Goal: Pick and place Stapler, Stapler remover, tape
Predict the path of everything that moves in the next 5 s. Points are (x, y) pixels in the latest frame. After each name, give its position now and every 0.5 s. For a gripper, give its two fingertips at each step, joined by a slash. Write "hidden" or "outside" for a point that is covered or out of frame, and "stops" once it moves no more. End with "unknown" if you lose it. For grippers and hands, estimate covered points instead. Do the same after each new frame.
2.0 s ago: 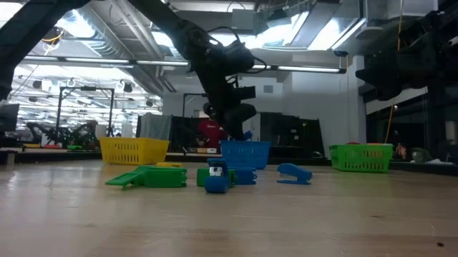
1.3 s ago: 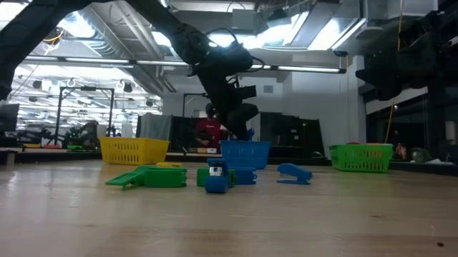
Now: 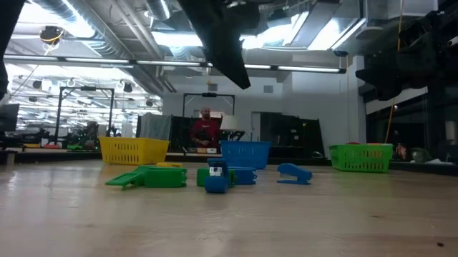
small yellow stapler: (169, 168) (169, 168) (169, 168) (168, 168) (167, 168) (170, 168) (200, 142) (239, 111) (252, 110) (249, 124) (248, 132)
robot's left gripper: (246, 88)/(248, 87) (210, 115)/(204, 115) (180, 145)/(168, 145) (186, 162)/(173, 166) (179, 167)/(166, 170) (172, 172)/(168, 173) (207, 141)/(204, 142) (253, 101)/(252, 102) (261, 92)/(262, 92) (257, 102)/(258, 103) (244, 136)/(245, 137)

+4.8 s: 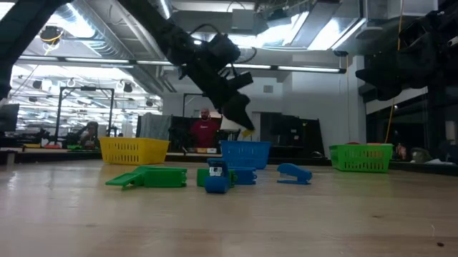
blue stapler with metal front: (217, 176) (217, 176) (217, 176) (217, 176) (217, 176) (217, 176) (217, 176) (217, 176) (217, 176) (214, 177) (203, 181)
small green stapler: (215, 178) (215, 178) (215, 178) (215, 178) (215, 178) (215, 178) (215, 178) (215, 178) (215, 178) (211, 178) (195, 178)
robot's left gripper: (252, 127)/(253, 128) (238, 140)/(240, 141) (238, 134)/(242, 137) (251, 84)/(254, 85) (254, 66)/(252, 66) (216, 85)/(206, 82) (209, 107)/(199, 106) (249, 122)/(243, 122) (250, 144)/(250, 144) (251, 153)/(251, 151) (252, 181)/(253, 185)

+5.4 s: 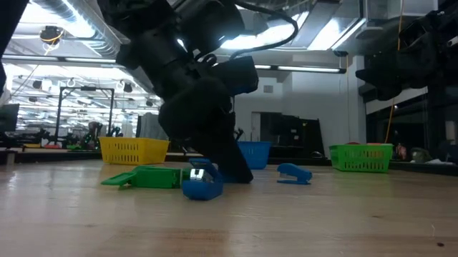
boxy blue stapler: (232, 174) (241, 122) (242, 111) (238, 128) (235, 140) hidden hidden hidden hidden hidden hidden
robot's left gripper: (245, 182)/(245, 183) (251, 116)/(254, 116) (250, 103)/(253, 102) (249, 126)/(252, 125) (240, 137)/(243, 137) (238, 136)/(244, 136) (254, 120)/(261, 120) (290, 84)/(291, 85) (291, 100)/(288, 102) (310, 129)/(303, 132) (308, 140)/(304, 141)

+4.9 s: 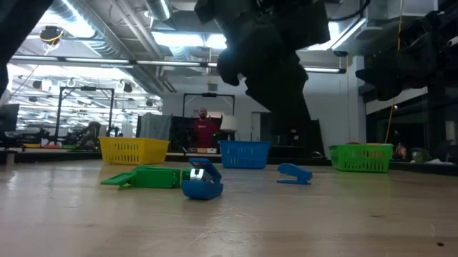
rounded blue mini stapler: (295, 173) (286, 172) (277, 170) (263, 149) (256, 103) (249, 100) (244, 128) hidden hidden hidden hidden
robot's left gripper: (311, 131)/(307, 132) (298, 177)/(293, 182) (294, 177)/(292, 179) (262, 156)/(260, 158) (257, 100)/(257, 102) (245, 104)/(246, 105) (244, 132)/(246, 133) (242, 137)/(245, 138) (255, 112)/(260, 115) (282, 75)/(287, 76) (293, 37)/(297, 34)

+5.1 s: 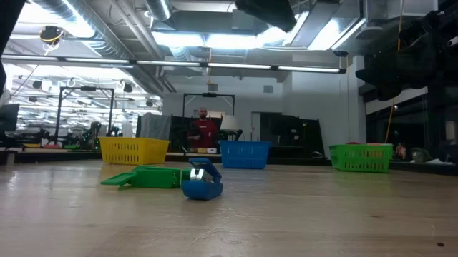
blue stapler with metal front: (203, 181) (203, 181) (203, 181) (203, 181) (202, 181) (201, 181) (200, 181) (236, 134) (271, 88) (286, 66) (270, 81)
robot's left gripper: (291, 29)/(294, 25) (247, 48)/(243, 42) (208, 104)/(201, 102) (225, 113)/(207, 112) (231, 96)/(197, 104) (223, 163)/(187, 173) (218, 194)/(188, 201) (238, 159)/(225, 162) (280, 79)/(275, 81) (294, 65)/(294, 67) (272, 82)/(274, 84)

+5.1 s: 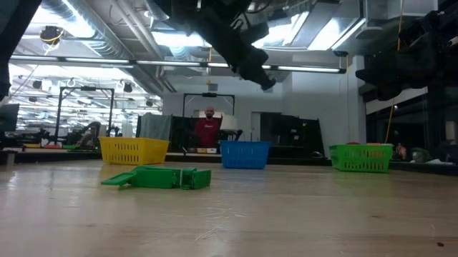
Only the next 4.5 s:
blue stapler with metal front: (268, 83) (260, 105) (244, 130) hidden hidden hidden hidden hidden hidden hidden
robot's left gripper: (269, 84)/(271, 86) (260, 104)/(262, 105) (243, 132)/(245, 134) (243, 130)/(246, 133) (250, 119)/(255, 122) (261, 77)/(265, 78) (201, 78)/(203, 76) (166, 83)/(178, 77) (137, 140)/(158, 143) (129, 159)/(160, 166)

